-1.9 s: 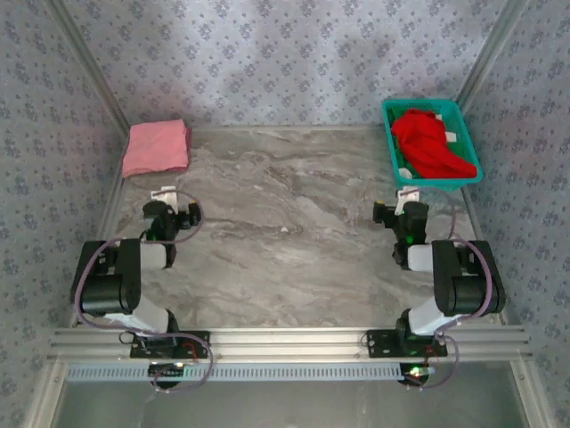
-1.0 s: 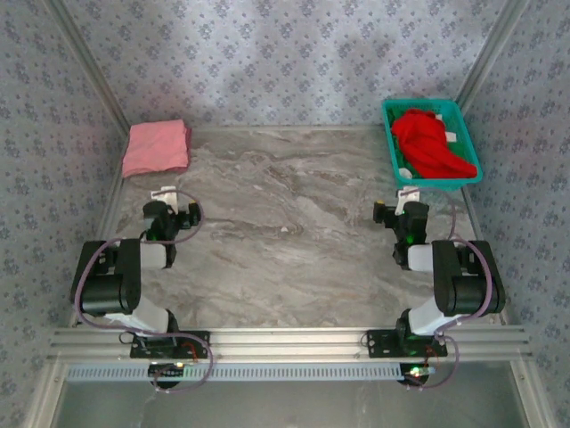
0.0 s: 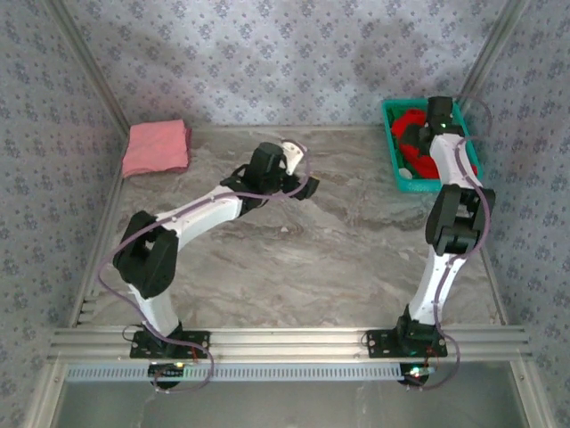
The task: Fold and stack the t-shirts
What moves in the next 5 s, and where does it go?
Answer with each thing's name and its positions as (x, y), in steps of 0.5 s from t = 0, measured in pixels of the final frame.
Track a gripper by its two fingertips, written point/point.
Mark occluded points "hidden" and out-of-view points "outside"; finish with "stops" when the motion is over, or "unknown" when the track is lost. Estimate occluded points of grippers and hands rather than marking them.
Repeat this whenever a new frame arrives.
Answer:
red t-shirt: (429, 147) (428, 146) (427, 134) (421, 109) (372, 116) (289, 196) (282, 237) (282, 237) (282, 236) (275, 228) (271, 230)
robot's left gripper: (288, 162)/(314, 178) (292, 169)/(317, 185) (285, 169)/(311, 185) (272, 165)/(299, 180) (250, 144)/(281, 158) (190, 170)/(225, 177) (231, 226)/(260, 239) (269, 263)/(292, 283) (275, 260)/(275, 260) (247, 238)/(254, 241) (245, 254)/(263, 264)
robot's right gripper: (409, 139)/(433, 150) (416, 137)/(426, 143) (427, 114)/(428, 115) (450, 38)/(451, 38) (396, 12)/(397, 12) (309, 109)/(319, 108) (331, 164)/(351, 167) (338, 187)/(357, 192) (338, 191)/(356, 197) (344, 191)/(361, 198) (338, 193)/(355, 201)

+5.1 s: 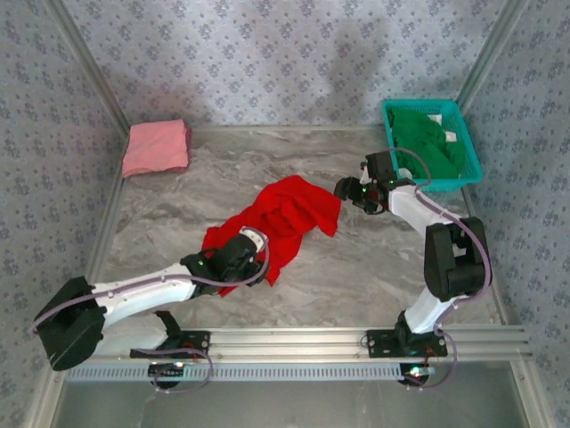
red t-shirt: (271, 231) (272, 228) (266, 238) (266, 238) (265, 237) (262, 230) (280, 228) (276, 217) (291, 231) stops
robot's left gripper: (248, 255)/(264, 264) (245, 252)/(245, 252) (211, 231)/(211, 231) (211, 233)/(211, 233) (203, 226)/(203, 226) (177, 197)/(177, 197) (152, 176)/(152, 176) (169, 120)/(169, 120) (208, 98)/(231, 109) (234, 98)/(265, 112) (201, 216)/(224, 217)
robot's right gripper: (338, 193)/(355, 200) (337, 192)/(354, 200) (340, 191)/(354, 198) (323, 212)/(337, 219) (326, 219)/(326, 220) (359, 174)/(360, 174) (399, 161)/(399, 161) (403, 141)/(403, 141) (362, 126)/(374, 133) (369, 157)/(384, 162) (363, 199)/(367, 200)

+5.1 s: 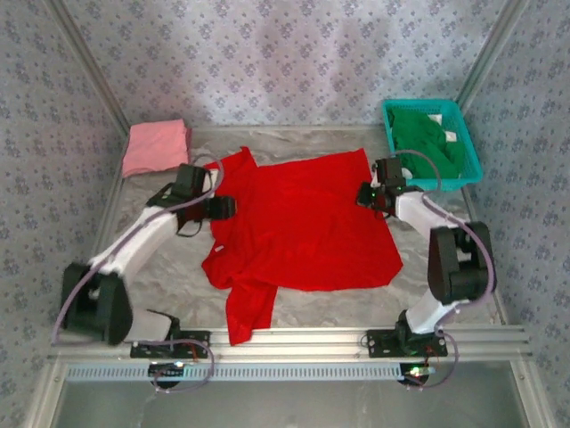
robot's left gripper: (215, 209)/(231, 208) (243, 203)/(253, 201) (250, 169)/(261, 167) (235, 144)/(251, 142) (233, 186)/(249, 184) (238, 194)/(253, 191) (241, 192)/(254, 189) (229, 161)/(241, 158) (222, 200)/(230, 197) (238, 179)/(239, 179) (247, 131)/(247, 131)
robot's right gripper: (362, 197)/(363, 197) (359, 200)/(360, 201) (356, 197)/(356, 197) (354, 188)/(355, 188) (344, 193)/(344, 194) (338, 198)/(339, 198) (342, 195)/(343, 195) (337, 179)/(337, 180) (339, 180)/(339, 180) (353, 190)/(353, 191) (366, 186)/(367, 186)

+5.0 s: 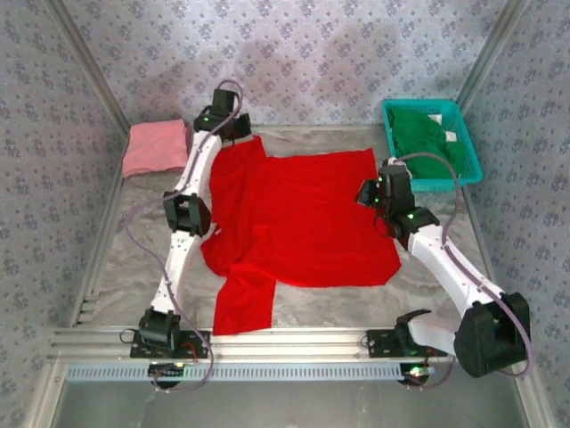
red t-shirt: (293, 226) (293, 226) (293, 226) (293, 226) (288, 212) (288, 204) stops
robot's left gripper: (245, 129)/(245, 129) (248, 143)/(248, 143) (224, 208)/(225, 208) (229, 206)/(229, 206) (234, 169)/(234, 169) (189, 164)/(206, 156) (173, 254)/(196, 242) (187, 280)/(206, 264) (176, 280)/(197, 262) (181, 277)/(189, 270) (191, 267)/(191, 267)
robot's right gripper: (366, 186)/(367, 186) (368, 191)/(369, 191) (364, 193)/(365, 193) (353, 196)/(354, 197) (359, 193)/(360, 193) (360, 166)/(362, 168) (348, 214)/(357, 216) (345, 229)/(356, 231) (355, 230)/(366, 233) (356, 231)/(367, 234) (368, 238)/(379, 244)

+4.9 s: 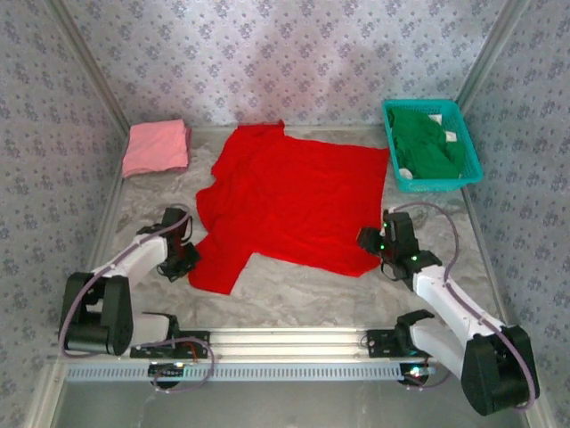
red t-shirt: (286, 206) (286, 206) (286, 206) (287, 209) (288, 212) (291, 201) (293, 194) stops
robot's left gripper: (189, 269)/(189, 269) (192, 262)/(192, 262) (192, 259)/(192, 259) (188, 254)/(188, 254) (177, 267)/(177, 267) (187, 211)/(187, 211) (212, 177)/(212, 177) (223, 150)/(235, 147) (196, 184)/(211, 179) (204, 218)/(218, 213) (205, 219)/(220, 215)
robot's right gripper: (362, 234)/(374, 239) (372, 258)/(385, 269) (366, 256)/(369, 259) (377, 257)/(378, 257) (379, 263)/(379, 263) (382, 247)/(383, 247) (382, 241)/(382, 241) (378, 228)/(382, 232) (384, 219)/(389, 224) (369, 244)/(378, 253) (376, 228)/(376, 229)

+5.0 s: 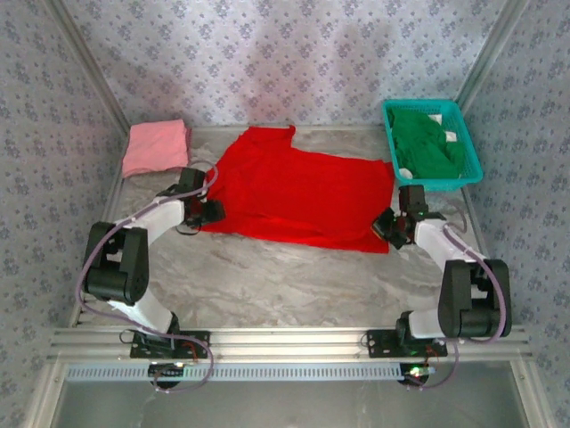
red t-shirt: (295, 193) (295, 193) (295, 193) (295, 193) (295, 193) (295, 192) (295, 191) (295, 190) (297, 192) (297, 196) (294, 207)
robot's left gripper: (206, 219)/(220, 215) (204, 220)/(218, 215) (201, 214)/(216, 209) (203, 217)/(218, 212) (203, 218)/(218, 214) (202, 219)/(217, 215) (202, 212)/(217, 207) (199, 213)/(215, 208) (209, 223)/(223, 219) (207, 229)/(219, 222) (205, 240)/(219, 231)
robot's right gripper: (375, 230)/(376, 230) (385, 206)/(386, 207) (380, 237)/(389, 249) (374, 230)/(382, 242) (376, 226)/(379, 231) (380, 219)/(380, 220) (392, 210)/(393, 210) (389, 209)/(397, 222) (381, 231)/(381, 231) (386, 246)/(386, 247) (387, 244)/(387, 245)

